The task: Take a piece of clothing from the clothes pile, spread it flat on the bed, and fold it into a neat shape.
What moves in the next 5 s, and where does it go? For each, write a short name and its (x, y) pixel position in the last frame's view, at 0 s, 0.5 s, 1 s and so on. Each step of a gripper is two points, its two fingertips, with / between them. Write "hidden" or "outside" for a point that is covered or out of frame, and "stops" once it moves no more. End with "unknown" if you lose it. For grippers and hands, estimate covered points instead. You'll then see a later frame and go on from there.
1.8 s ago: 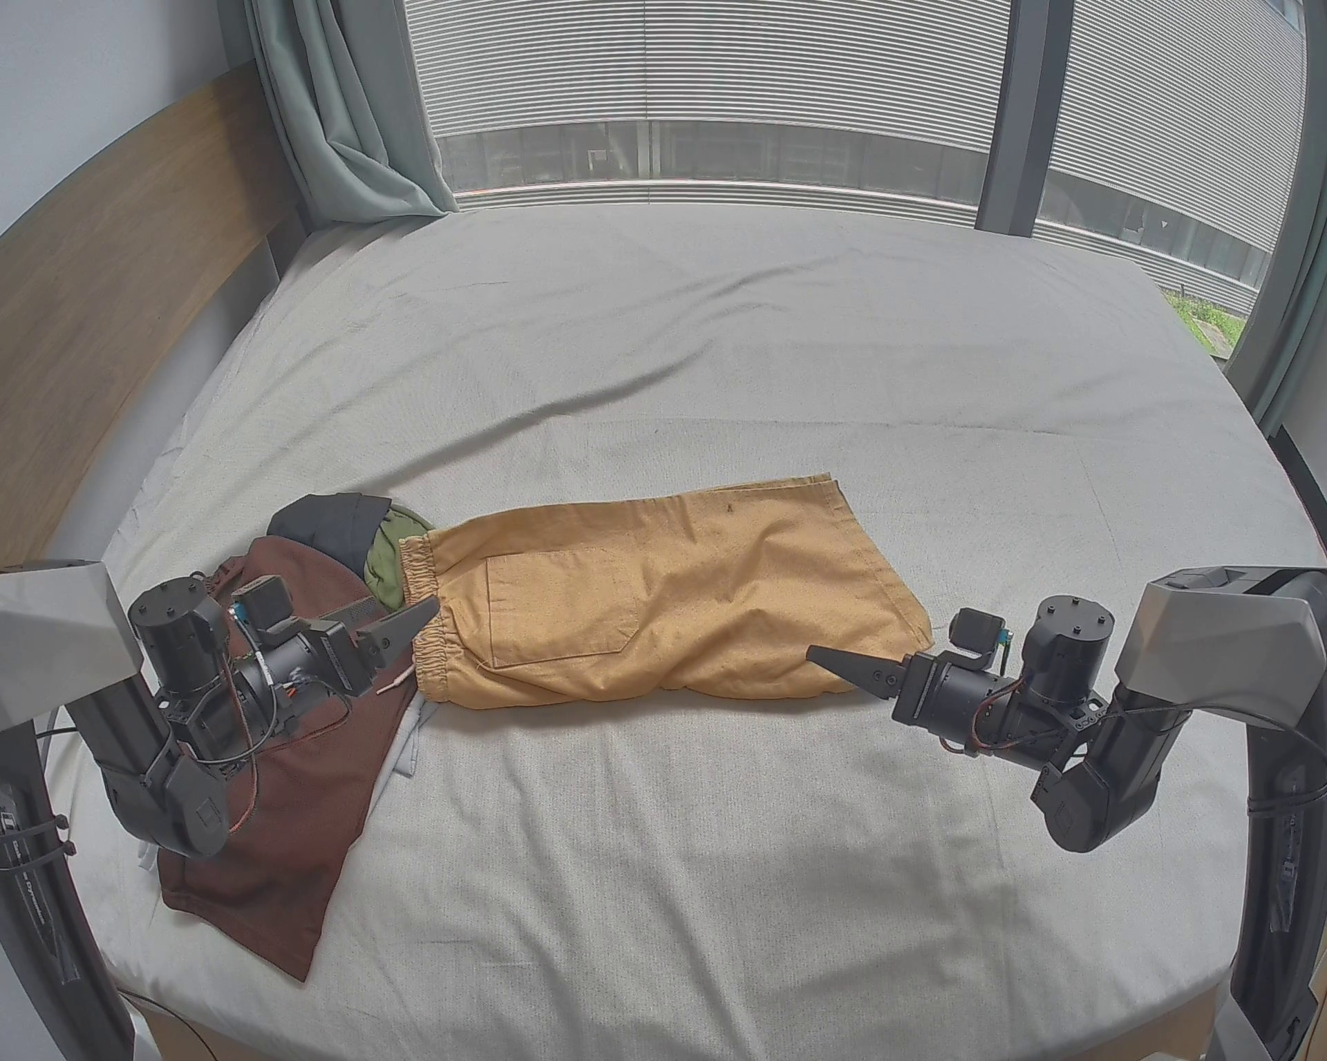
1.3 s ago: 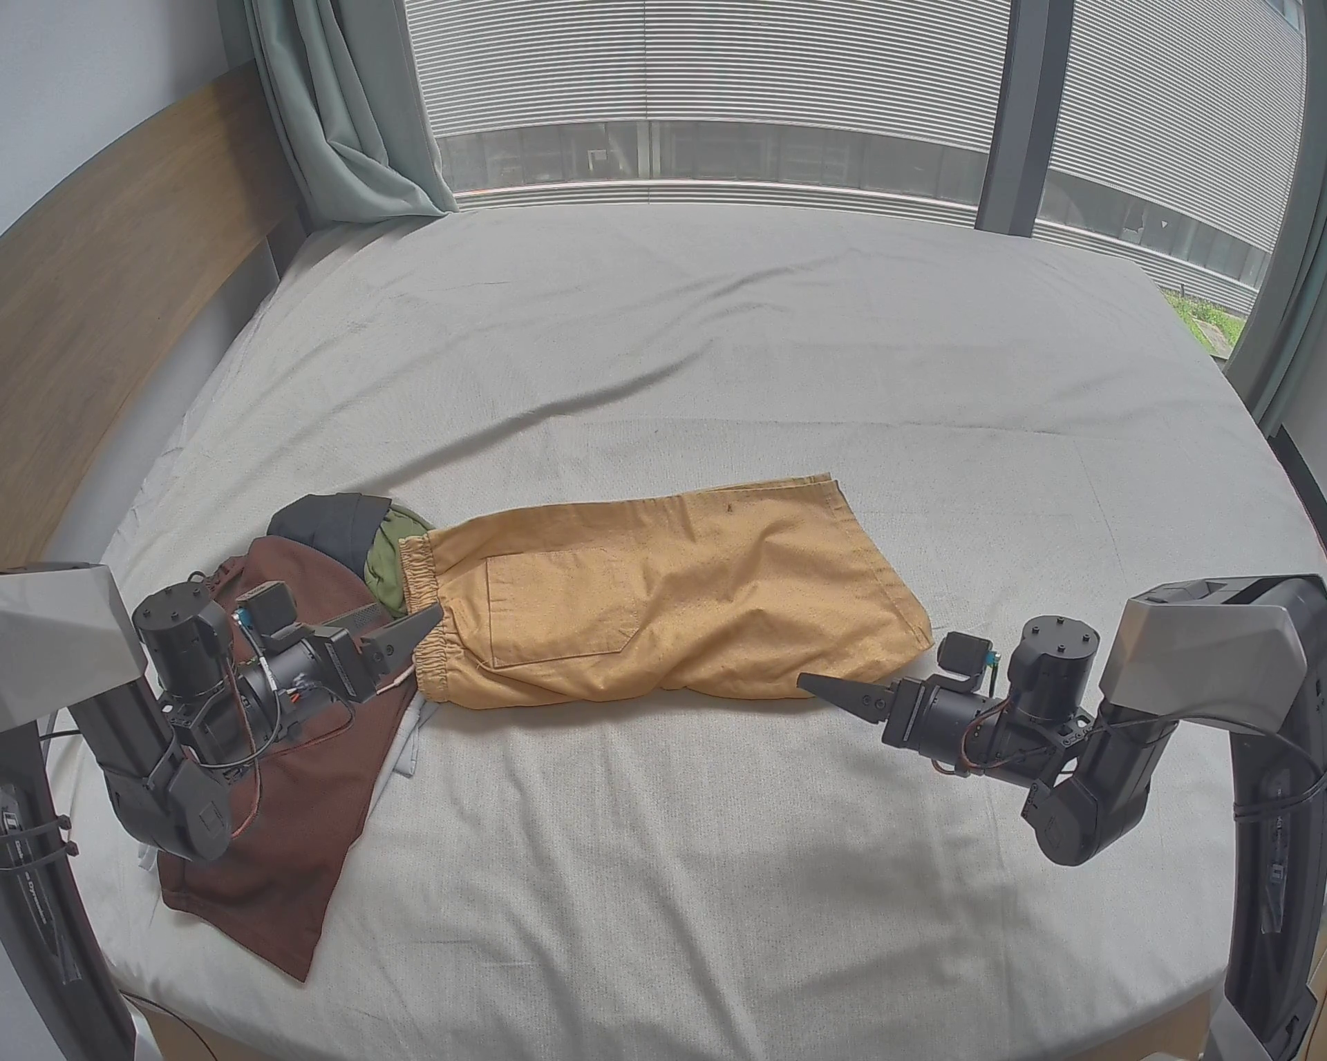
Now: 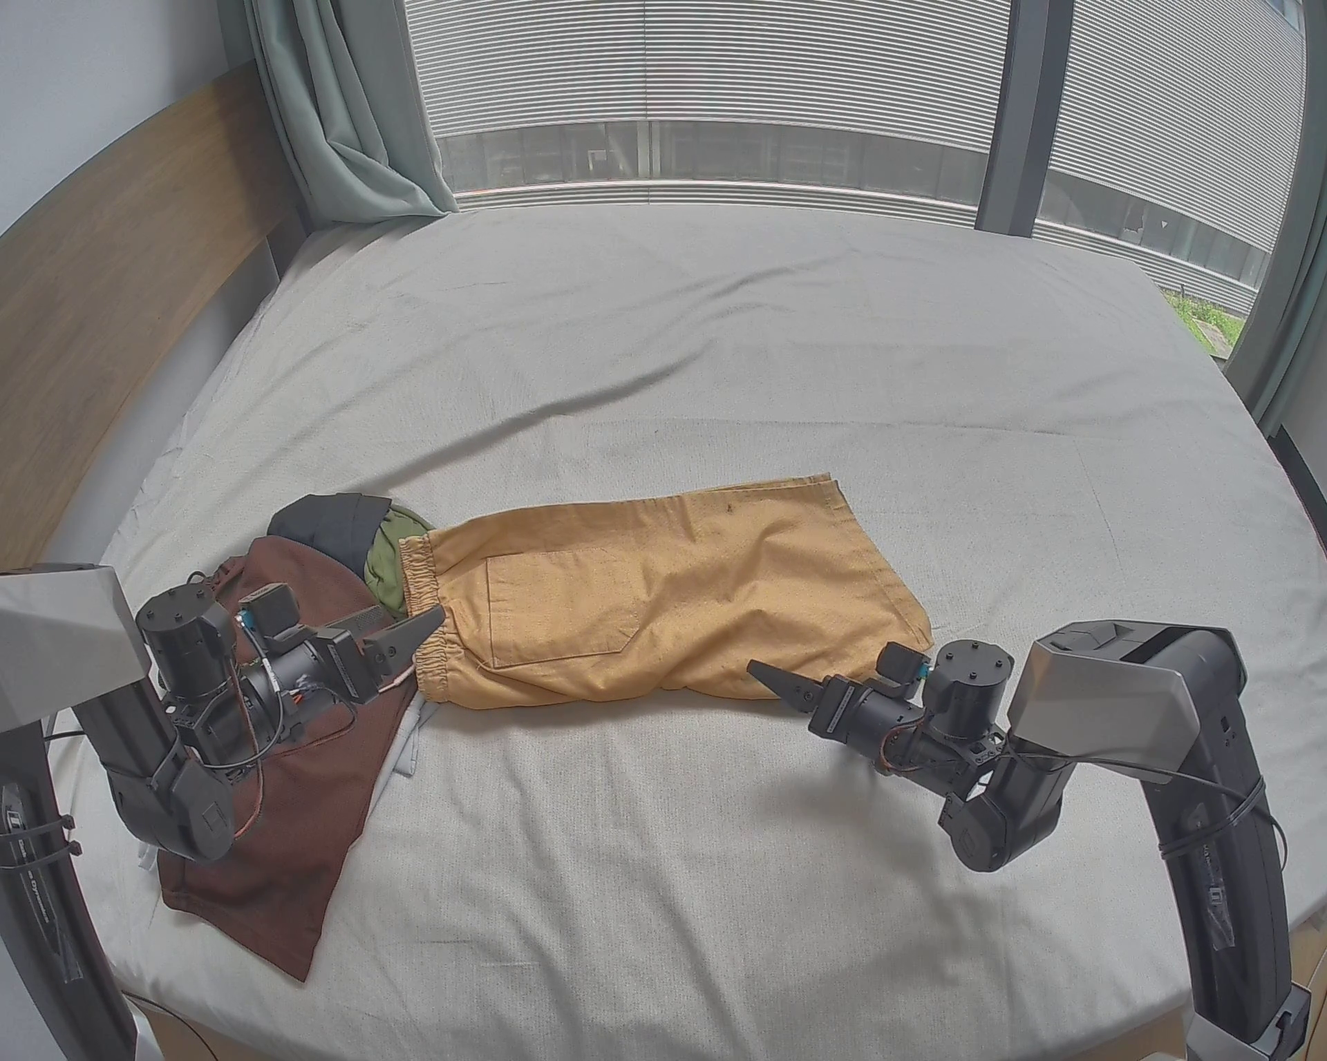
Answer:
tan shorts: (668, 599) (668, 599) (668, 600) (676, 611) (693, 635) (717, 682) (730, 710) stops
robot's right gripper: (755, 662)/(802, 677) (741, 654)/(789, 670) (766, 670)/(769, 671) (773, 689)/(775, 690) (796, 729)/(798, 730) (828, 798)/(831, 798) (842, 831)/(846, 831) (822, 842)/(866, 842) (801, 885)/(871, 875) (789, 848)/(857, 833) (801, 737)/(859, 730)

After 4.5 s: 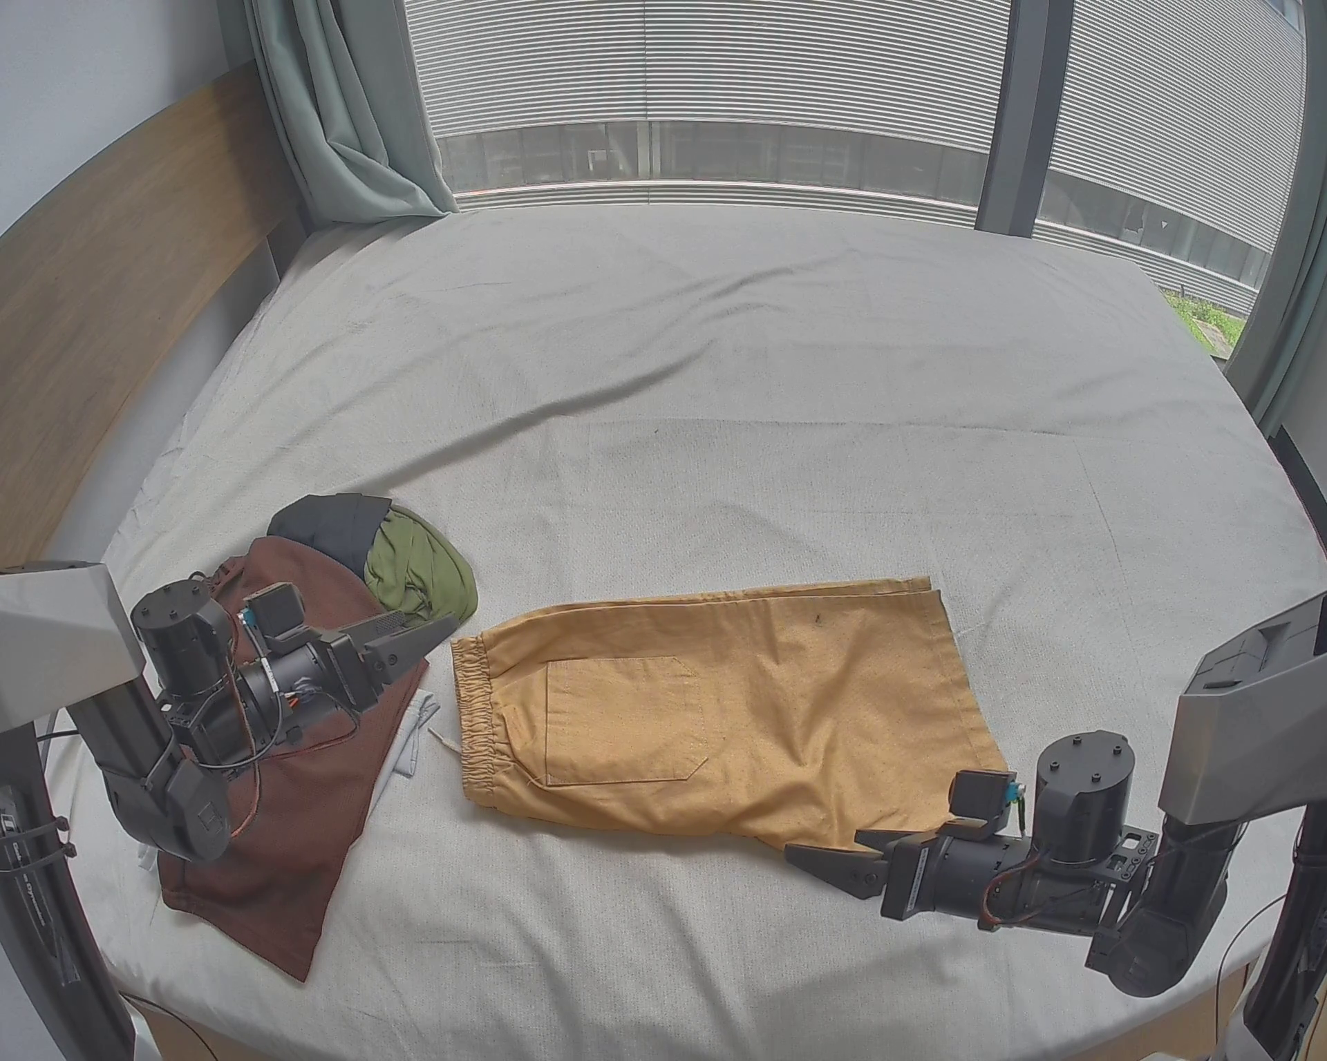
robot's left gripper: (403, 618)/(454, 623) (402, 619)/(454, 630) (404, 620)/(456, 634) (407, 647)/(455, 649) (428, 697)/(475, 694) (439, 732)/(488, 728) (452, 767)/(501, 763) (472, 799)/(524, 795) (489, 782)/(539, 755) (503, 765)/(548, 727) (519, 741)/(525, 736)
robot's right gripper: (789, 848)/(857, 833) (801, 737)/(859, 730) (814, 721)/(871, 716) (815, 714)/(872, 710) (815, 718)/(872, 714) (815, 722)/(872, 717) (812, 731)/(871, 723) (812, 733)/(871, 725) (809, 738)/(868, 731) (805, 746)/(865, 738) (803, 750)/(863, 741)

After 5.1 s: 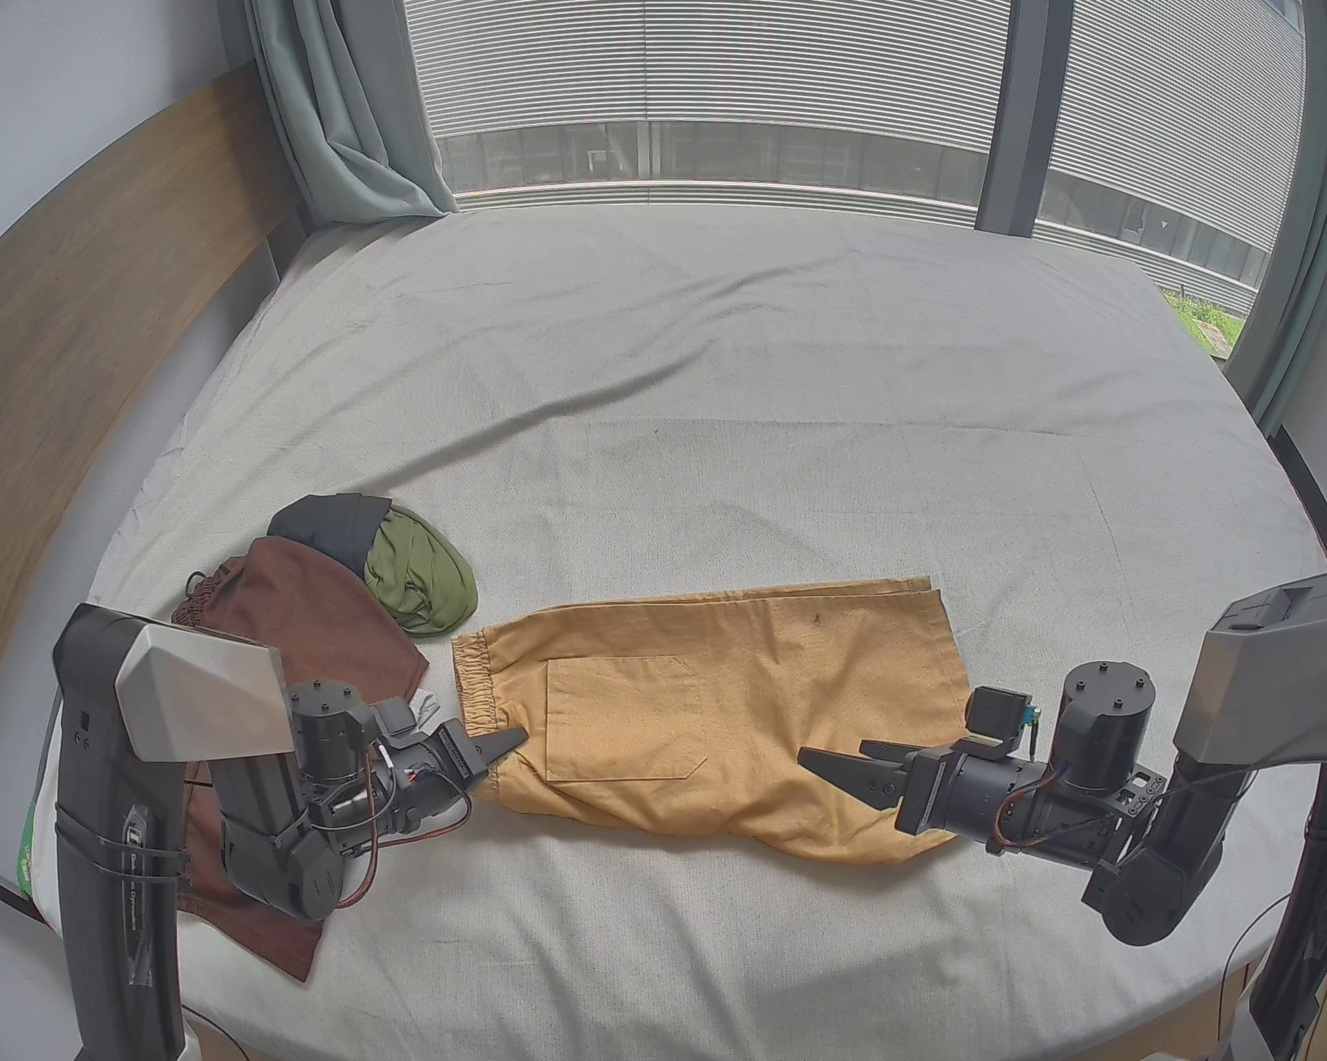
tan shorts: (734, 719) (734, 719) (716, 718) (698, 717) (670, 719) (641, 724) (633, 726) (645, 728) (656, 730) (666, 732) (678, 730)
robot's left gripper: (518, 742)/(526, 736) (520, 742)/(527, 736) (512, 736)/(521, 731) (478, 713)/(486, 709) (435, 701)/(441, 697) (397, 693)/(402, 688) (400, 693)/(405, 690) (444, 695)/(451, 693) (473, 699)/(480, 698) (500, 697)/(509, 697) (533, 693)/(542, 693)

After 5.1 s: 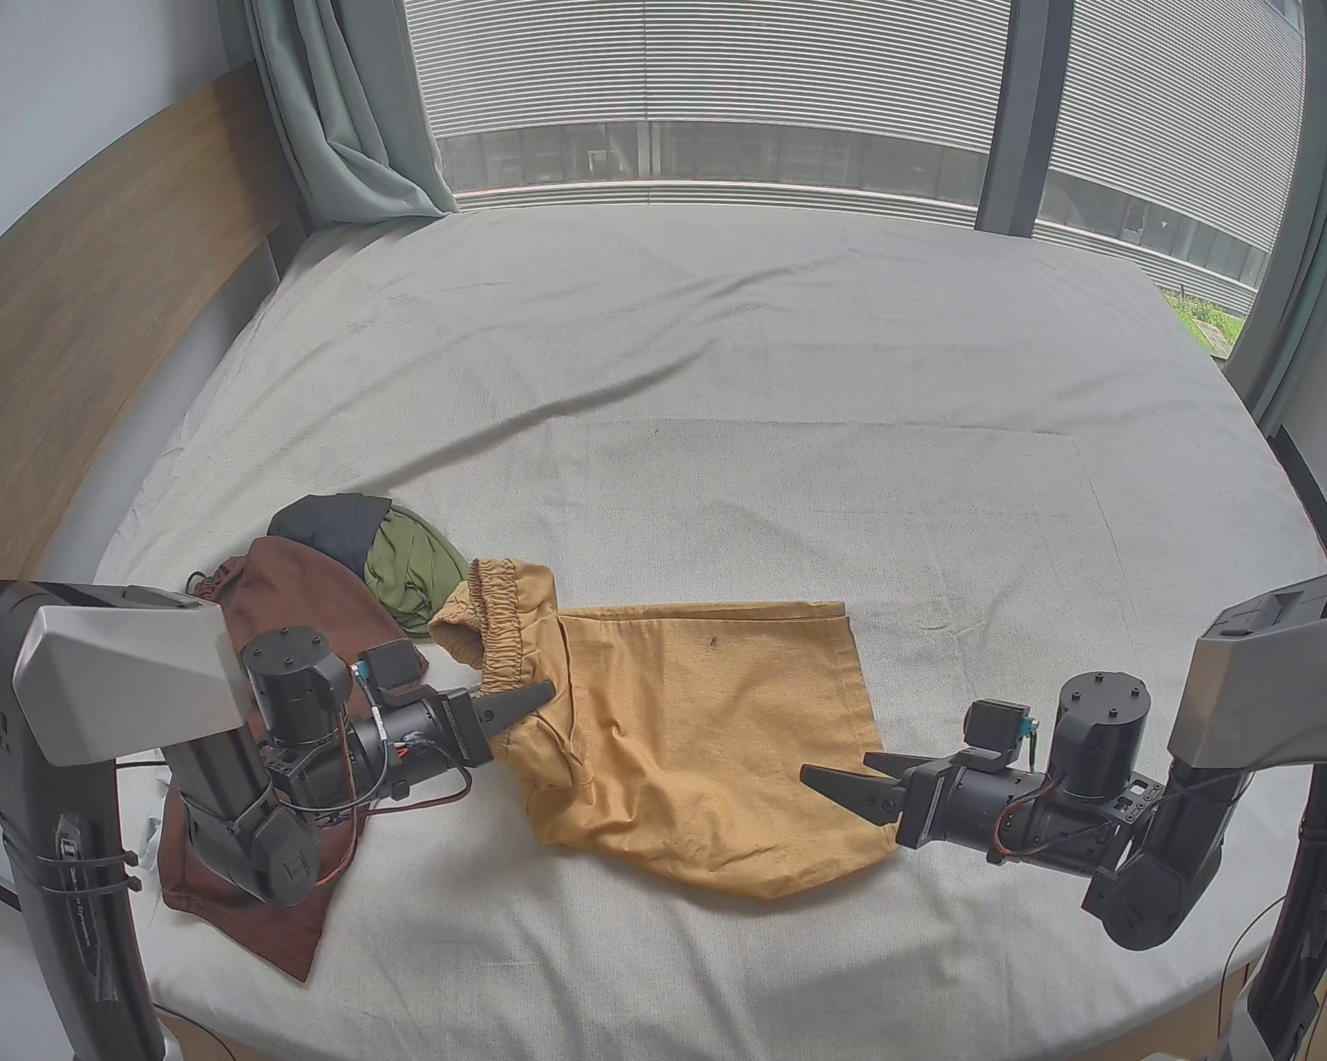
tan shorts: (680, 729) (697, 727) (710, 729) (724, 733) (740, 738) (750, 744) (753, 750) stops
robot's left gripper: (543, 692)/(552, 691) (592, 681)/(600, 680) (625, 681)/(634, 679) (667, 680)/(676, 678) (713, 698)/(722, 696) (752, 733)/(762, 732) (749, 735)/(779, 732) (726, 730)/(788, 731) (686, 732)/(751, 738) (593, 704)/(659, 717) (474, 697)/(540, 732)
robot's right gripper: (805, 768)/(867, 754) (811, 762)/(873, 748) (814, 752)/(875, 738) (812, 728)/(873, 716) (827, 682)/(886, 674) (832, 671)/(890, 664) (831, 672)/(890, 665) (831, 676)/(889, 669) (826, 684)/(885, 677) (810, 711)/(870, 700) (797, 737)/(859, 723)

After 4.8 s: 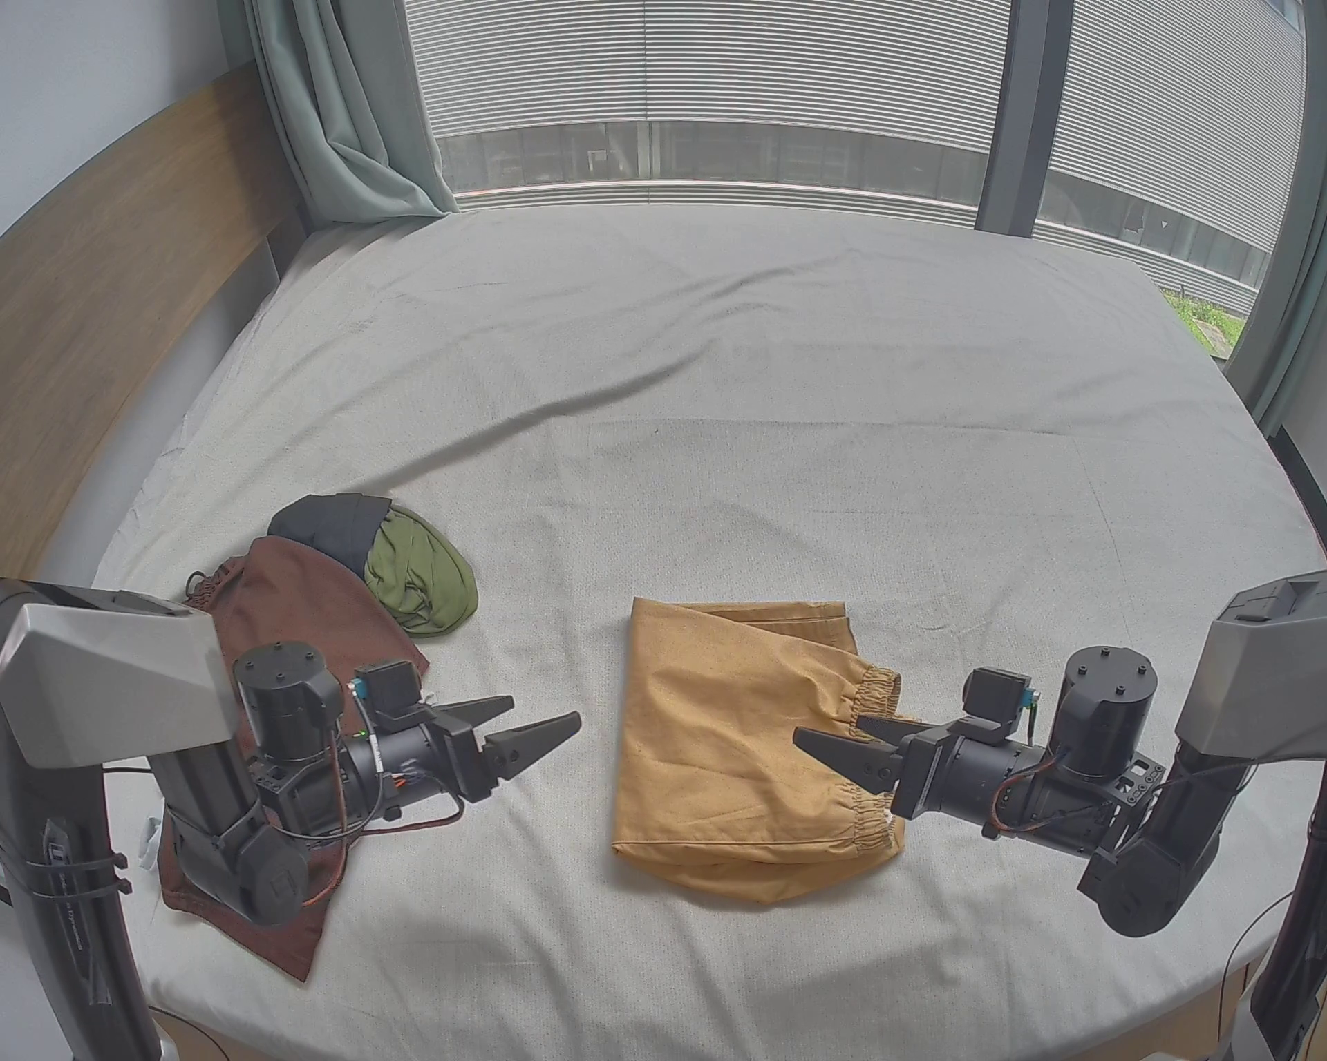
robot's left gripper: (514, 704)/(578, 723) (400, 673)/(464, 719) (335, 672)/(389, 733) (358, 690)/(409, 758) (375, 698)/(425, 766) (381, 706)/(430, 774) (388, 715)/(437, 784) (390, 721)/(439, 791) stops
robot's right gripper: (798, 730)/(860, 716) (798, 740)/(860, 726) (797, 747)/(858, 732) (808, 768)/(870, 754) (832, 797)/(894, 785) (845, 819)/(908, 808) (839, 810)/(899, 809) (798, 805)/(857, 810) (803, 804)/(847, 807) (817, 805)/(829, 806) (797, 768)/(809, 767)

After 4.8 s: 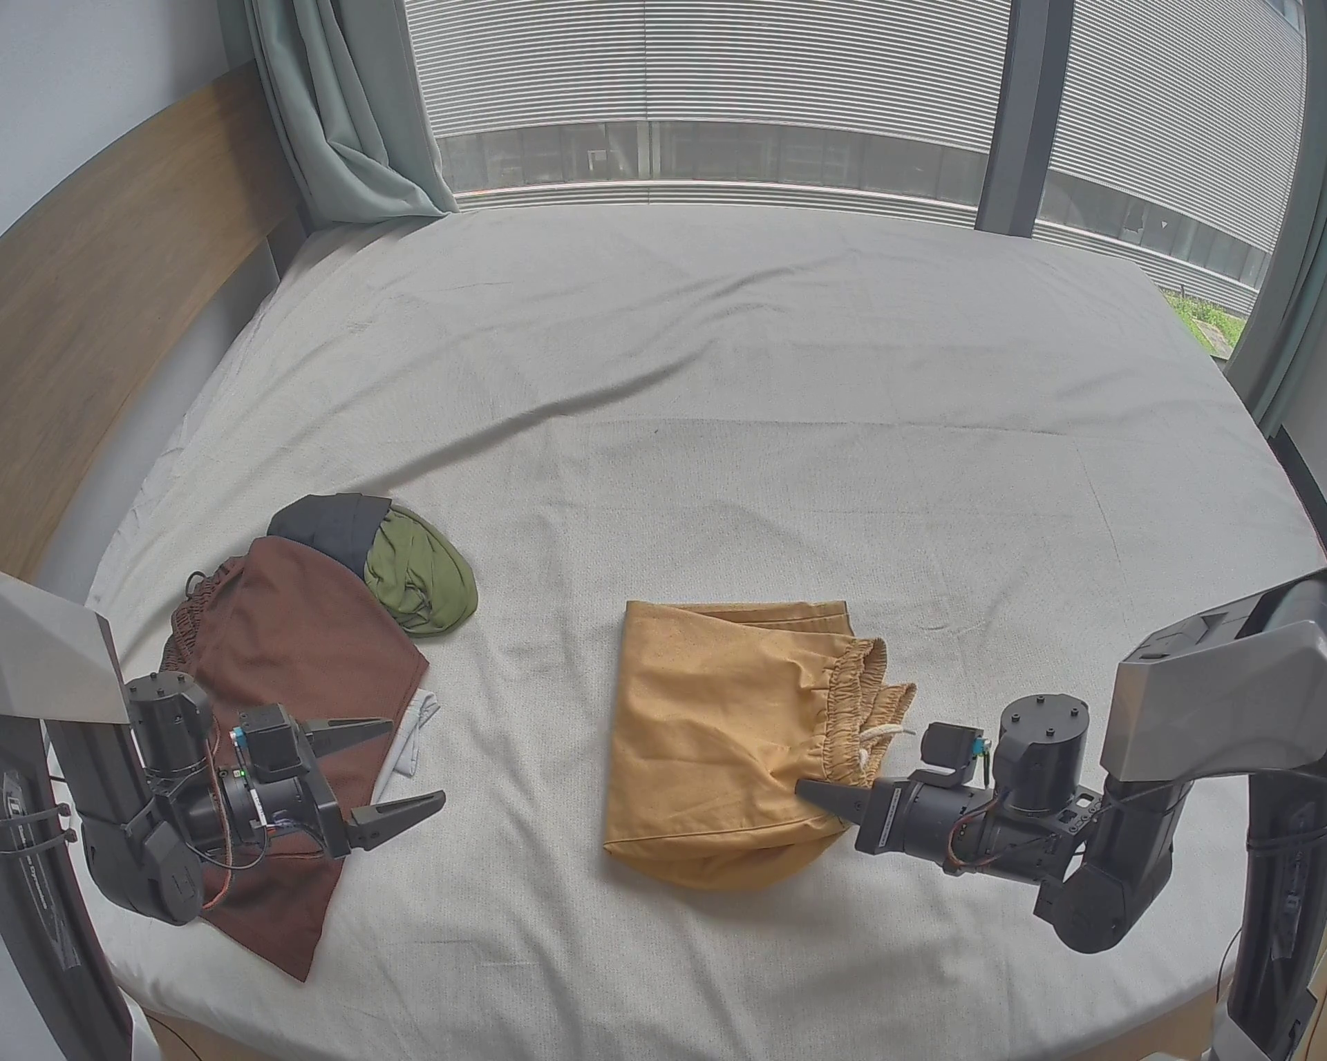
tan shorts: (742, 738) (737, 729) (731, 721) (726, 713) (722, 674) (718, 636) (708, 577) (697, 514) (700, 529) (696, 520) (691, 504)
robot's right gripper: (799, 783)/(811, 782) (794, 758)/(806, 757) (787, 742)/(799, 741) (776, 708)/(786, 706) (773, 636)/(782, 636) (767, 578)/(775, 578) (756, 516)/(763, 517) (745, 441)/(750, 445) (742, 483)/(748, 485) (736, 465)/(741, 468) (724, 407)/(730, 411)

